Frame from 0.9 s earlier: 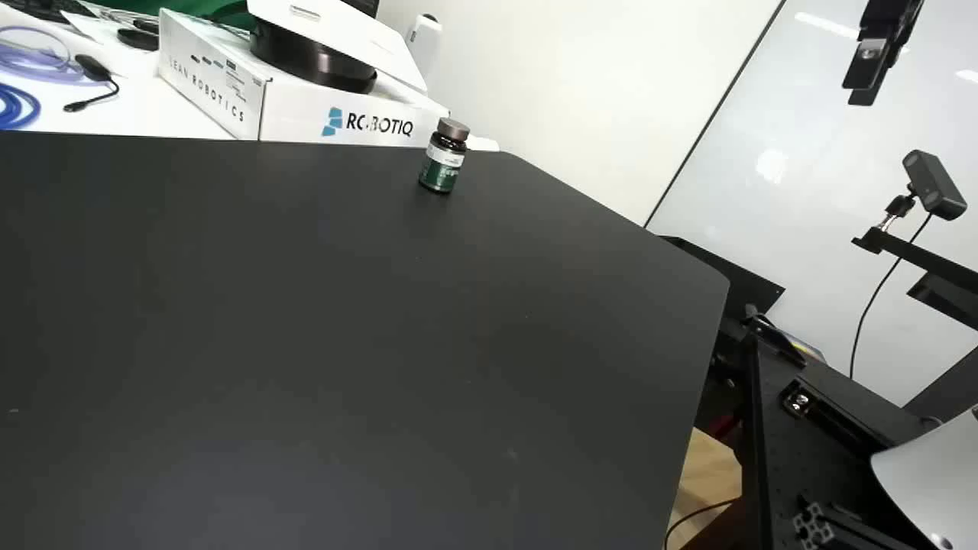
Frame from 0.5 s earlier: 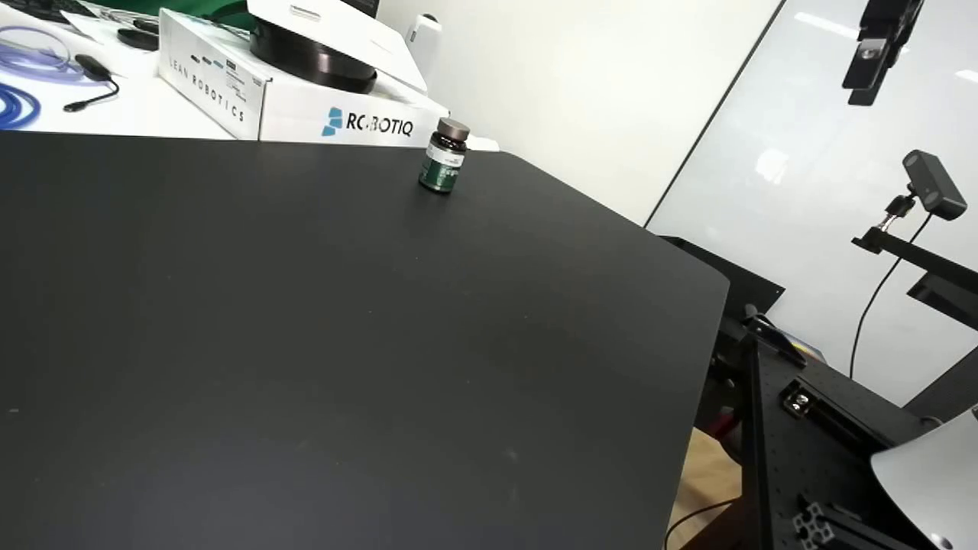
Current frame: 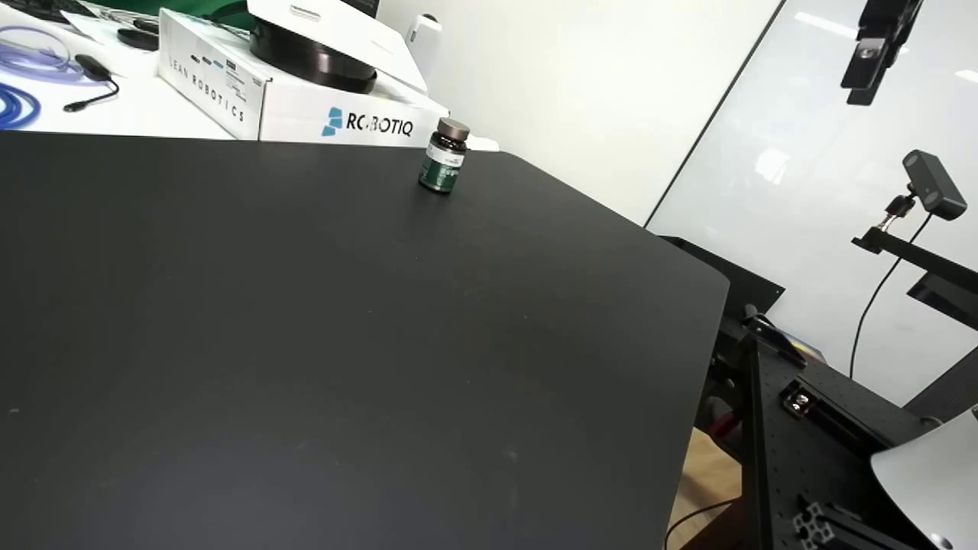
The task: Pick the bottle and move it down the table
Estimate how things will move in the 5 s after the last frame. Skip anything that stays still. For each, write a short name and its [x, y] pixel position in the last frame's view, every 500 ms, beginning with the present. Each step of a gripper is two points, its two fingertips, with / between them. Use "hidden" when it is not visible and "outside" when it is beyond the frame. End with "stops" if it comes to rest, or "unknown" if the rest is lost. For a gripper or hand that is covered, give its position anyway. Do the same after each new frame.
gripper: [853, 103]/[850, 88] [764, 62]/[748, 45] [665, 10]/outside outside outside [564, 17]/[528, 1] [496, 70]/[457, 59] [478, 84]/[439, 76] [478, 108]/[440, 102] [477, 127]/[439, 124] [466, 132]/[441, 130]

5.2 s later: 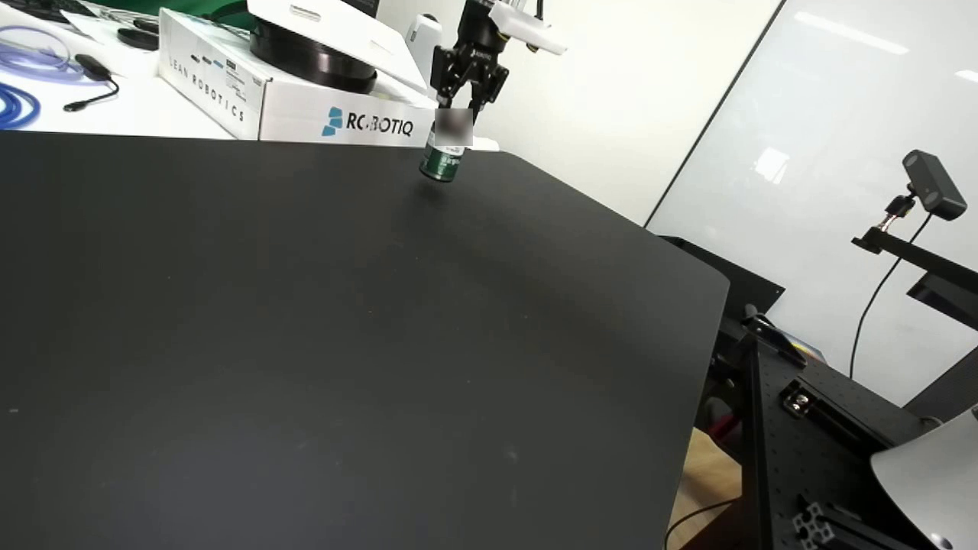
green pill bottle with brown cap: [446, 145] [468, 84] [529, 61] [611, 96] [652, 174] [649, 220] [649, 220] [612, 232] [586, 257] [579, 271] [578, 274]
gripper: [467, 123]/[442, 119] [482, 47]/[456, 38] [549, 29]/[531, 21] [628, 59]/[627, 54] [664, 140]/[680, 146] [661, 173]/[678, 187] [660, 173]/[678, 187] [626, 183]/[636, 200] [604, 221]/[611, 241] [594, 236]/[599, 258] [598, 217]/[605, 246]

